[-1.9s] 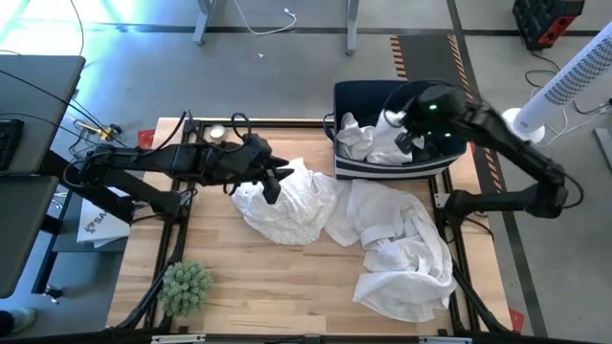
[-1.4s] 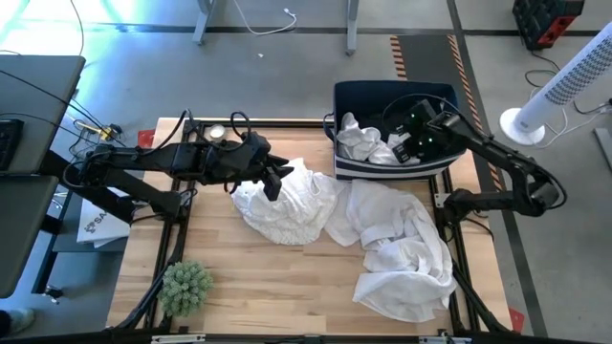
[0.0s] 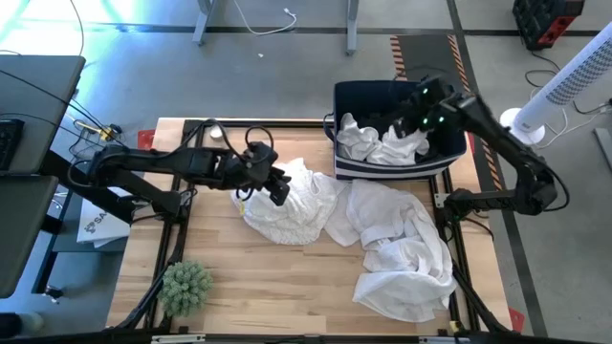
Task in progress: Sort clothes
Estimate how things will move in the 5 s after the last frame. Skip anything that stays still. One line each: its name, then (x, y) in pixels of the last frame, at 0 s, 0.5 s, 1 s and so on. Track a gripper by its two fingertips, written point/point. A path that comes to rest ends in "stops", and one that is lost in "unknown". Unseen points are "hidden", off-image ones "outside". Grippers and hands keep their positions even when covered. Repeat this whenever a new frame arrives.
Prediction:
large white shirt: (397, 247) (397, 247) (397, 247) (397, 247) (397, 249) (395, 255) (390, 155) (393, 97) (398, 116) (384, 134) (384, 138)
robot's left gripper: (283, 172)/(289, 177) (285, 172)/(290, 179) (285, 172)/(290, 180) (286, 179)/(290, 186) (286, 179)/(291, 186) (286, 180)/(291, 186) (291, 178)/(296, 185) stops
robot's right gripper: (398, 127)/(405, 124) (397, 158)/(398, 151) (397, 249)/(393, 236) (380, 246)/(376, 227) (387, 247)/(385, 235) (386, 244)/(386, 243) (404, 127)/(403, 126) outside (425, 5)/(426, 4) (377, 118)/(377, 117) (382, 149)/(384, 146)

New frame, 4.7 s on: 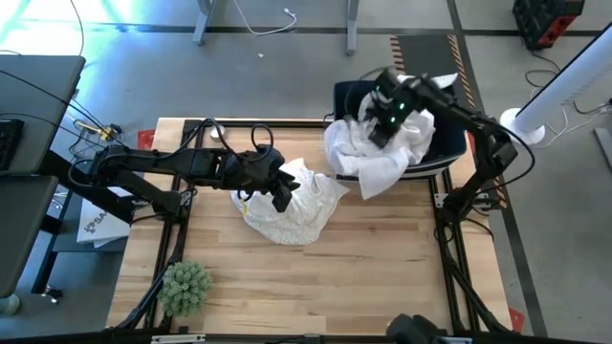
large white shirt: (382, 140) (386, 137) (385, 131) (383, 125) (381, 133) (382, 131) (379, 138) stops
robot's left gripper: (294, 178)/(299, 184) (294, 176)/(299, 183) (294, 177)/(299, 183) (294, 177)/(299, 183) (294, 177)/(299, 183) (294, 177)/(299, 183) (294, 177)/(299, 183) (294, 177)/(299, 183) (309, 180)/(311, 181) (343, 146)/(343, 146) (340, 134)/(340, 134)
robot's right gripper: (376, 139)/(376, 138) (387, 137)/(393, 130) (376, 157)/(375, 151) (363, 150)/(368, 144) (365, 136)/(369, 129) (412, 87)/(425, 80) (396, 124)/(404, 120) (395, 127)/(402, 123) (405, 120)/(412, 116) (394, 143)/(398, 137) (387, 192)/(386, 182)

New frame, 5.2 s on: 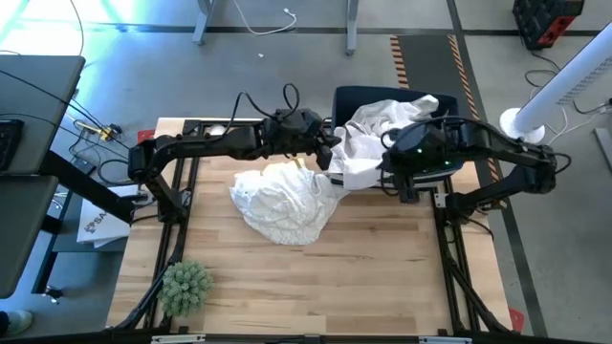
crumpled white garment: (288, 204) (288, 204) (288, 204) (288, 204) (288, 204) (288, 205) (289, 200) (290, 193) (298, 171) (332, 92) (399, 81)
robot's left gripper: (340, 139)/(340, 139) (338, 147)/(338, 147) (330, 150)/(330, 150) (304, 162)/(304, 162) (275, 187)/(281, 195) (275, 191)/(282, 200) (280, 178)/(280, 179) (297, 146)/(297, 147) (297, 143)/(298, 145) (268, 121)/(275, 130) (270, 122)/(277, 131)
robot's right gripper: (378, 180)/(377, 170) (362, 170)/(361, 167) (374, 123)/(374, 123) (389, 152)/(389, 152) (388, 109)/(400, 98) (370, 115)/(379, 102) (348, 153)/(351, 136) (302, 155)/(304, 135) (291, 161)/(291, 159) (362, 65)/(363, 62) (429, 41)/(430, 39)

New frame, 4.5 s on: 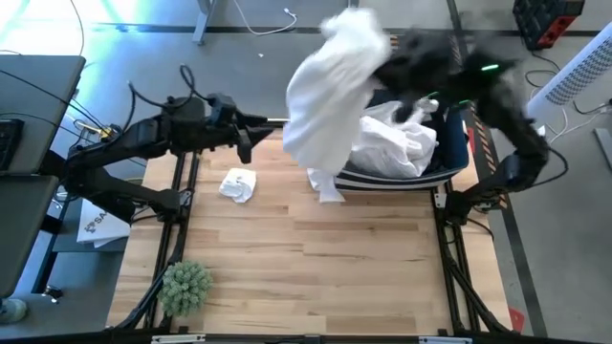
crumpled white garment: (332, 92) (399, 81) (386, 140) stops
bunched white sock: (238, 185) (238, 185) (238, 185) (238, 185) (238, 185) (239, 185) (246, 184) (286, 164) (293, 159) (319, 136) (367, 109)
robot's left gripper: (268, 121)/(275, 130) (270, 122)/(277, 131) (270, 122)/(277, 131) (264, 133)/(271, 141) (227, 165)/(239, 168) (228, 187)/(240, 191) (245, 193)/(246, 193) (278, 172)/(278, 172) (295, 160)/(295, 160) (287, 153)/(289, 160) (281, 157)/(285, 166)
robot's right gripper: (362, 65)/(363, 62) (429, 41)/(430, 39) (386, 137)/(387, 136) (384, 144)/(389, 141) (392, 107)/(403, 101) (390, 94)/(395, 85) (359, 133)/(362, 121) (314, 156)/(314, 142) (299, 172)/(297, 162) (311, 140)/(311, 140) (388, 121)/(389, 121)

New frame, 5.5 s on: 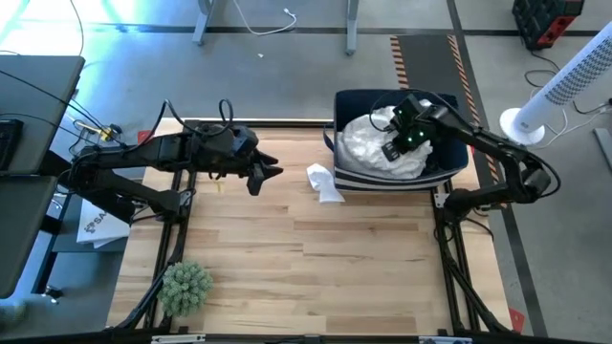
bunched white sock: (387, 119) (387, 104) stops
flat white sock: (325, 183) (325, 183) (325, 183) (329, 186) (313, 182) (310, 174) (307, 174) (348, 130) (412, 117) (420, 116) (421, 116)
robot's left gripper: (278, 162)/(282, 170) (288, 169)/(293, 179) (316, 172)/(322, 179) (316, 189)/(317, 190) (305, 179)/(305, 179) (299, 165)/(299, 165) (302, 169)/(303, 169) (277, 153)/(281, 162) (266, 144)/(271, 152) (246, 138)/(252, 145) (223, 142)/(225, 146)
robot's right gripper: (395, 154)/(397, 152) (395, 116)/(404, 111) (389, 126)/(395, 120) (386, 135)/(391, 129) (376, 158)/(378, 148) (317, 164)/(318, 152) (302, 175)/(302, 173) (366, 114)/(366, 114) (429, 134)/(429, 134) (427, 142)/(437, 140) (431, 113)/(440, 110)

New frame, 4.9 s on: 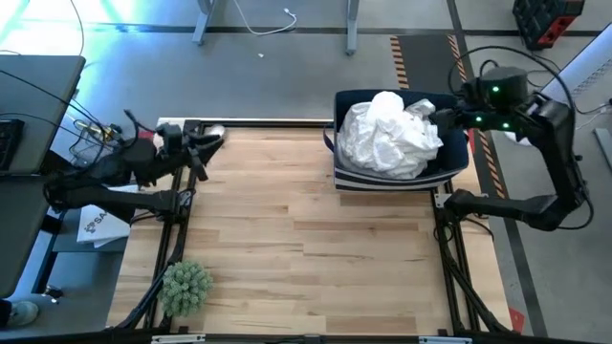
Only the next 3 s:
robot's left gripper: (222, 136)/(225, 141) (235, 160)/(237, 162) (244, 168)/(246, 171) stops
robot's right gripper: (430, 115)/(439, 112) (431, 116)/(440, 114) (437, 120)/(445, 117) (470, 141)/(474, 135) (429, 162)/(426, 153) (393, 175)/(390, 168) (369, 205)/(367, 199)

